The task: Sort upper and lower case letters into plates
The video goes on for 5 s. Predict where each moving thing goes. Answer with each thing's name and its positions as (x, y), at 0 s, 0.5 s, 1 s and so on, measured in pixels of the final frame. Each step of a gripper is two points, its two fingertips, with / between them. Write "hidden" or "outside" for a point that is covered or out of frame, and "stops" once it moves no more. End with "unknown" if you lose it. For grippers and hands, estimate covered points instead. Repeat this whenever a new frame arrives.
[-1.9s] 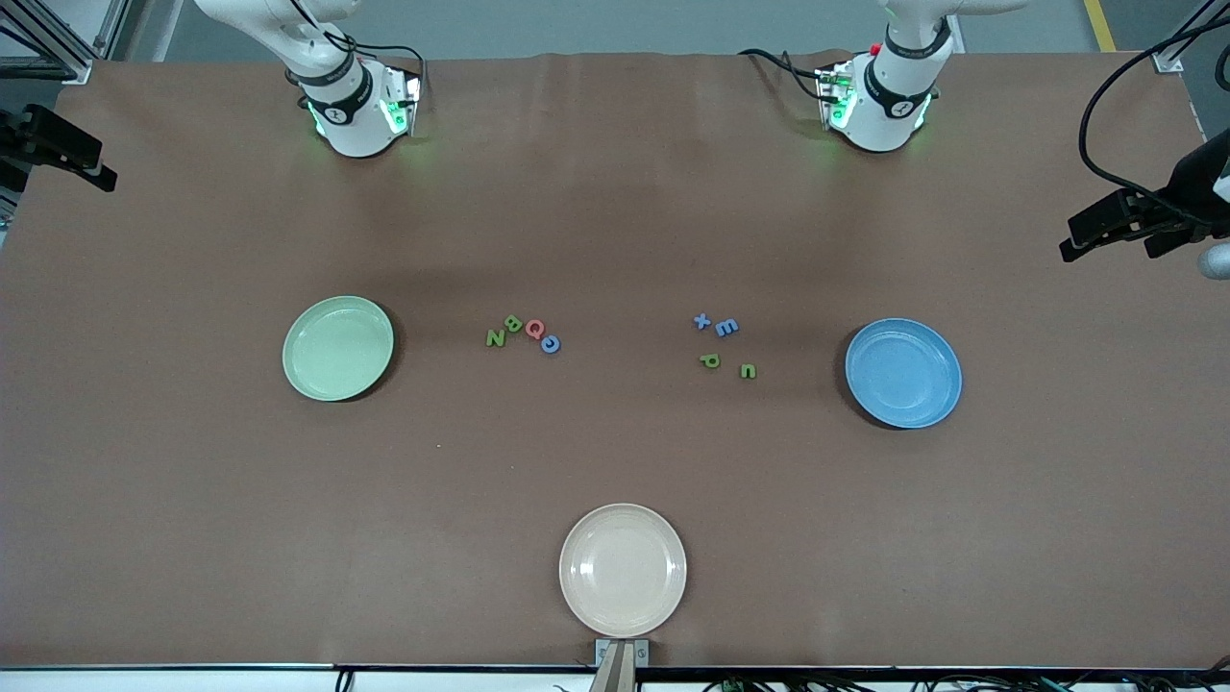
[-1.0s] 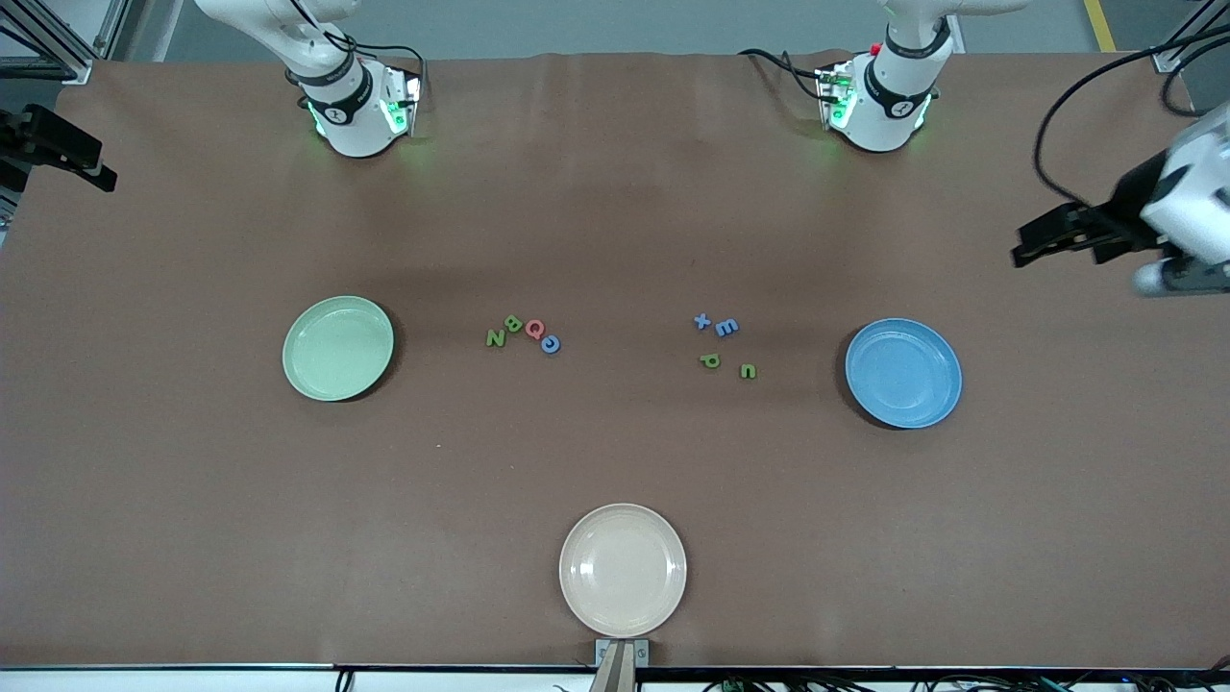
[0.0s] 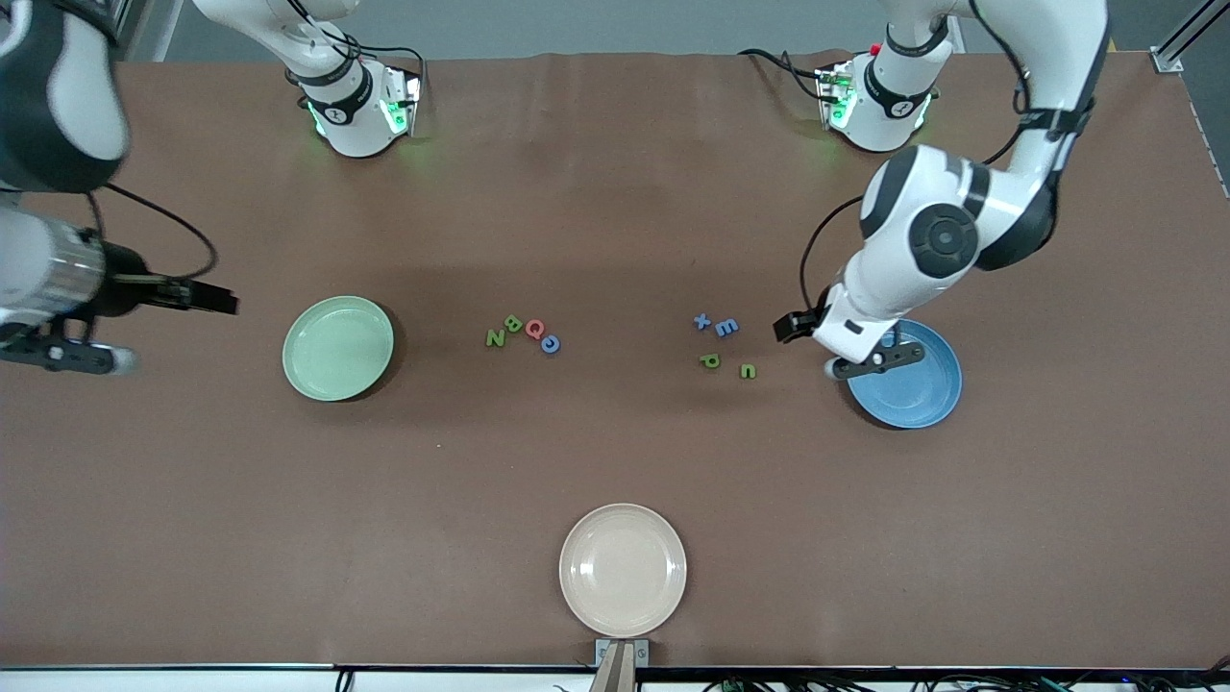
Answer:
robot's left gripper: (786, 339)/(839, 327) (732, 359)/(778, 346) (730, 368)/(771, 357) (732, 374)/(767, 367) (739, 376)/(760, 372) (743, 377)/(756, 375) (814, 376)/(828, 374) (901, 359)/(916, 359) (916, 367)/(931, 367) (915, 369)/(930, 369) (895, 375)/(937, 377)
robot's right gripper: (167, 298)/(232, 306) (345, 322)/(401, 329) (431, 327)/(482, 331) (469, 336)/(515, 338) (475, 337)/(514, 339) (483, 343)/(500, 344) (418, 354)/(436, 356) (325, 354)/(344, 353) (320, 336)/(337, 335) (313, 333)/(357, 331) (412, 319)/(461, 328)

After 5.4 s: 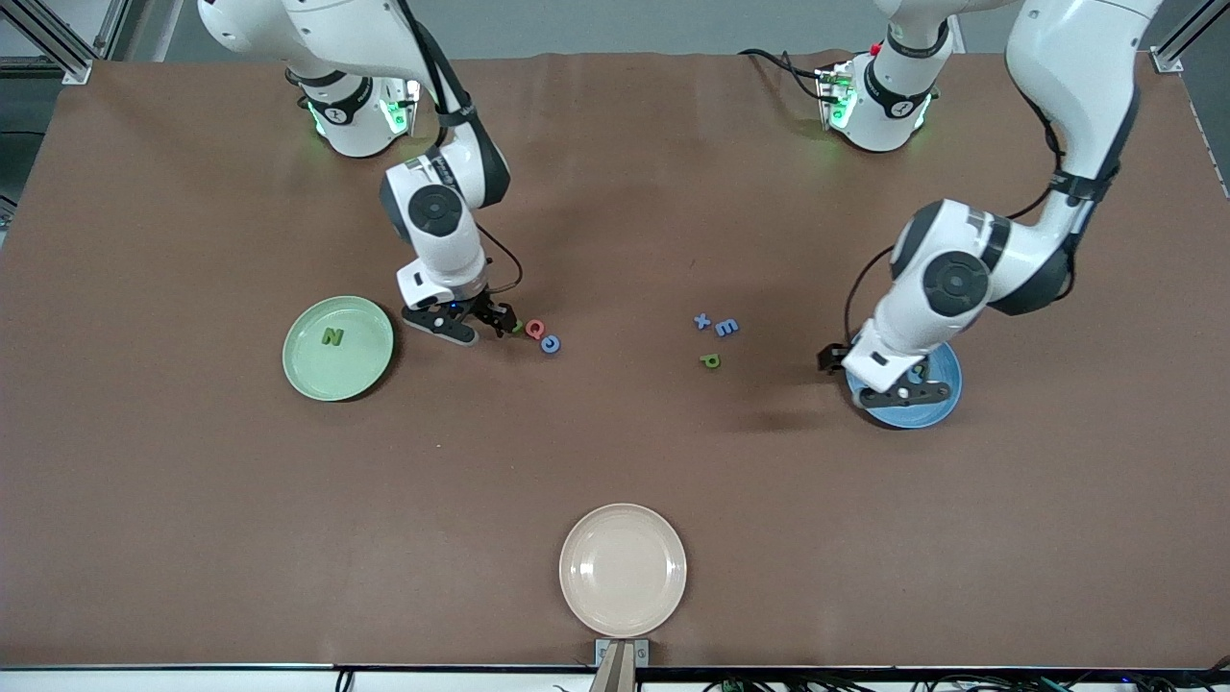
green capital letter B: (513, 323) (513, 325) (513, 327) (517, 327) (513, 328) (510, 328) hidden hidden hidden (359, 338) (359, 339)
robot's left gripper: (834, 372)/(887, 367) (725, 363)/(776, 354) (691, 360)/(739, 352) (687, 366)/(733, 357) (691, 364)/(726, 358) (694, 363)/(718, 359) (698, 362)/(716, 359) (708, 371)/(726, 368) (790, 384)/(810, 380) (870, 369)/(890, 367) (893, 355)/(913, 354)
robot's right gripper: (455, 316)/(499, 332) (481, 320)/(520, 342) (489, 317)/(527, 338) (502, 311)/(535, 329) (505, 315)/(526, 327) (503, 322)/(524, 334) (508, 324)/(521, 332) (463, 334)/(476, 340) (351, 347)/(366, 350) (350, 333)/(365, 335) (346, 328)/(388, 338)

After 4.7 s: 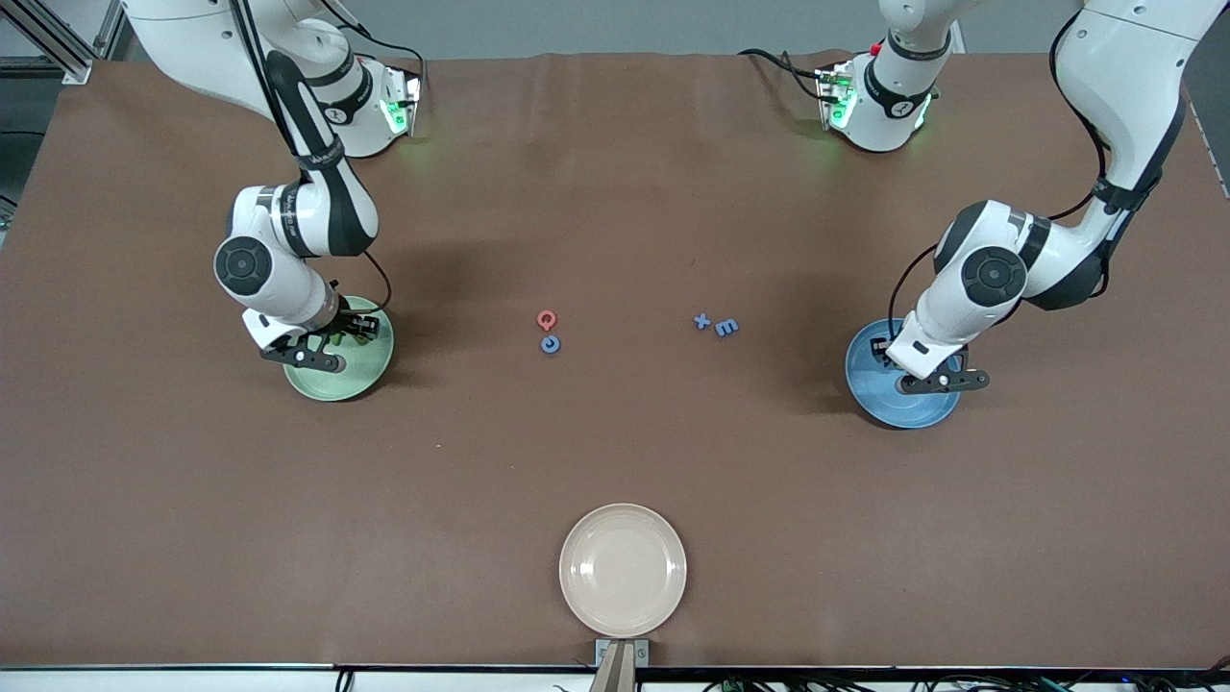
red capital letter Q: (546, 319) (546, 319) (546, 319) (546, 319) (546, 319) hidden hidden hidden (319, 365) hidden hidden
robot's left gripper: (888, 363)/(908, 362) (892, 352)/(912, 351) (888, 354)/(914, 352) (851, 356)/(904, 352) (759, 335)/(808, 321) (710, 333)/(752, 311) (702, 335)/(743, 314) (707, 342)/(747, 321) (710, 342)/(742, 324) (711, 341)/(736, 327) (712, 339)/(732, 329)
robot's right gripper: (345, 331)/(370, 335) (386, 320)/(432, 335) (466, 308)/(510, 326) (522, 309)/(566, 324) (533, 316)/(569, 327) (545, 320)/(563, 324) (507, 328)/(525, 333) (376, 350)/(395, 351) (300, 366)/(319, 364) (301, 372)/(321, 370) (302, 363)/(350, 363)

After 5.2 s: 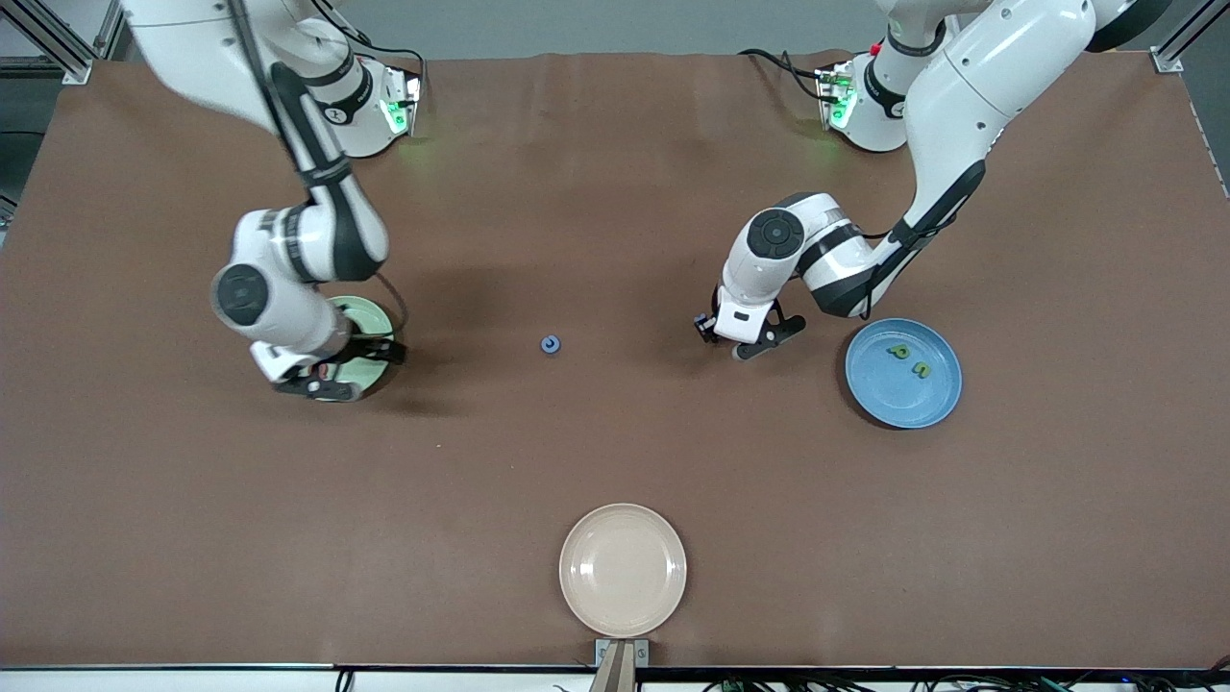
blue capital letter G: (550, 344) (550, 344) hidden (550, 344) (550, 344) hidden hidden hidden hidden (348, 367) (352, 371)
robot's left gripper: (713, 339)/(732, 329) (733, 357)/(750, 347) (805, 381)/(824, 373) (887, 393)/(909, 390) (889, 391)/(911, 389) (877, 387)/(927, 384) (792, 366)/(842, 352) (714, 330)/(759, 311) (699, 325)/(740, 303) (690, 325)/(731, 303) (690, 327)/(722, 308)
robot's right gripper: (353, 354)/(401, 359) (490, 321)/(534, 339) (524, 334)/(560, 354) (531, 340)/(561, 356) (547, 341)/(563, 350) (513, 347)/(529, 355) (379, 363)/(397, 367) (323, 369)/(341, 370) (320, 368)/(338, 369) (334, 366)/(353, 367) (316, 361)/(365, 363)

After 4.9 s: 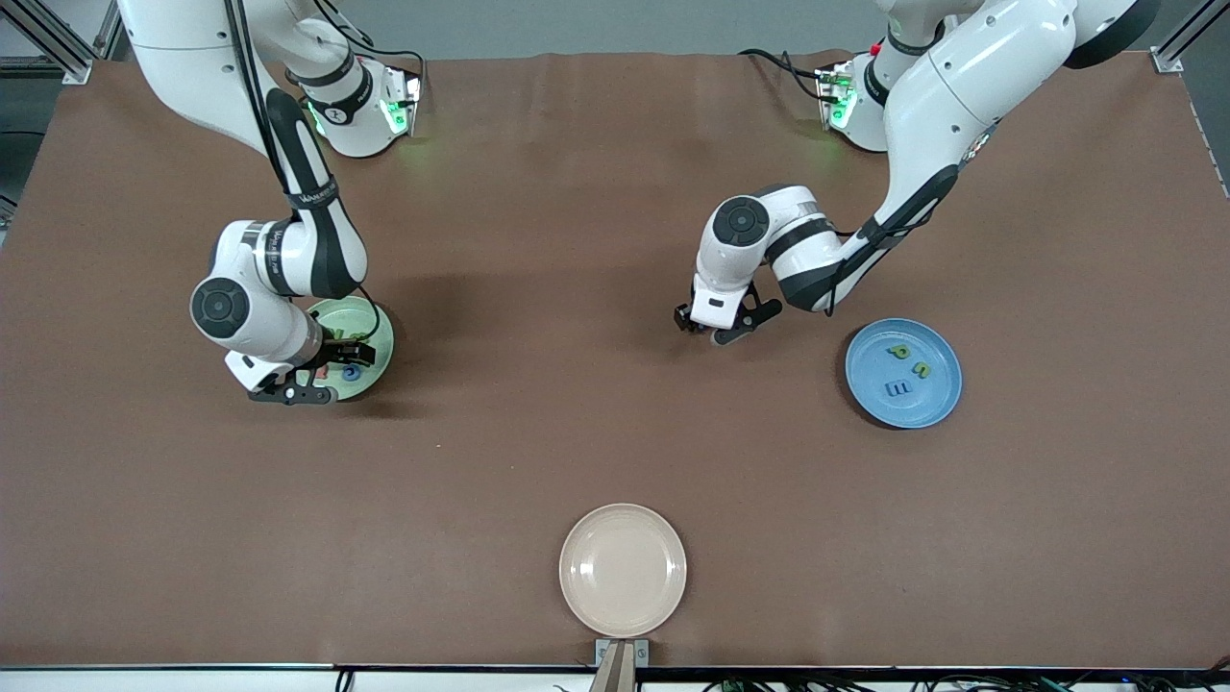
robot's left gripper: (690, 327)/(723, 308) (694, 326)/(713, 315) (697, 325)/(708, 318) (730, 356)/(741, 349) (842, 382)/(856, 378) (882, 376)/(896, 373) (874, 373)/(887, 370) (873, 373)/(890, 370) (872, 387)/(920, 375) (882, 395)/(931, 382) (882, 395)/(931, 382)
robot's right gripper: (319, 360)/(365, 362) (267, 377)/(323, 376) (150, 360)/(216, 362) (73, 348)/(144, 355) (93, 334)/(164, 338) (70, 311)/(142, 313) (85, 285)/(156, 282) (82, 262)/(157, 258) (81, 249)/(159, 244) (65, 217)/(145, 212) (42, 201)/(125, 198)

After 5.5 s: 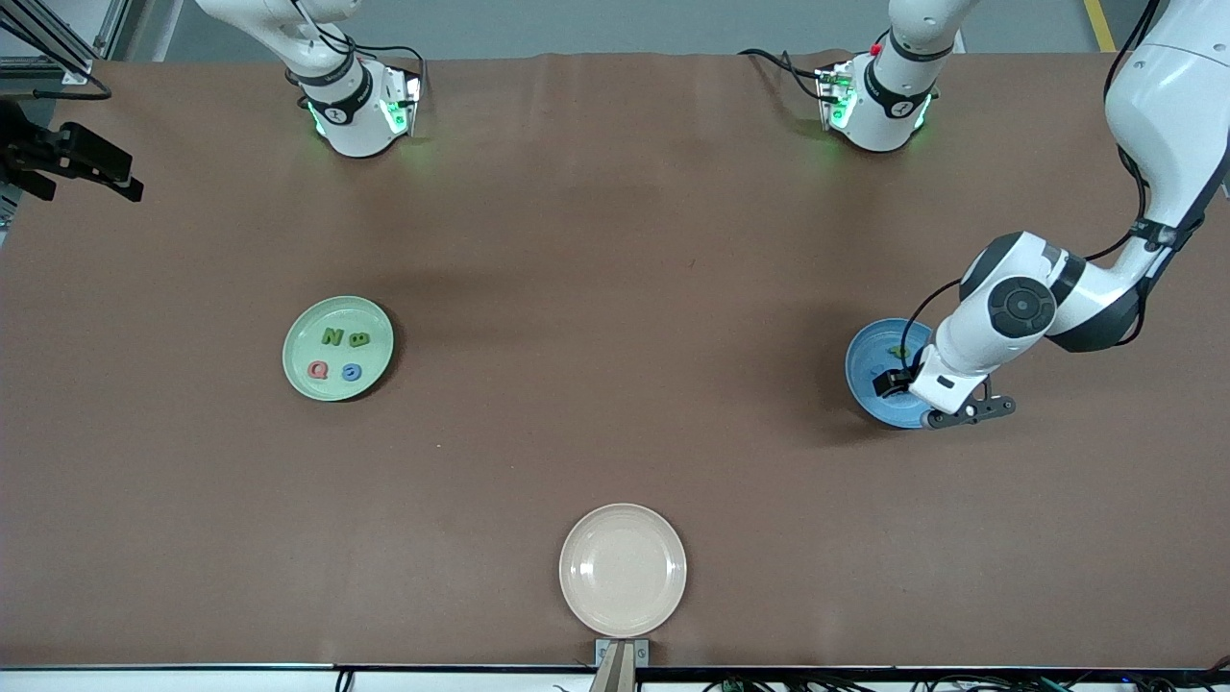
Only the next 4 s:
robot's left gripper: (887, 394)/(937, 384) (923, 380)/(976, 375) (1007, 318)/(1063, 316) (1046, 305)/(1107, 303) (1085, 306)/(1151, 304) (1095, 288)/(1167, 286) (1115, 261)/(1192, 259) (1102, 260)/(1184, 257) (1104, 260)/(1186, 257)
robot's right gripper: (58, 194)/(139, 194) (54, 195)/(136, 194) (47, 196)/(129, 194) (29, 198)/(112, 196) (34, 197)/(116, 194) (42, 195)/(124, 192) stops

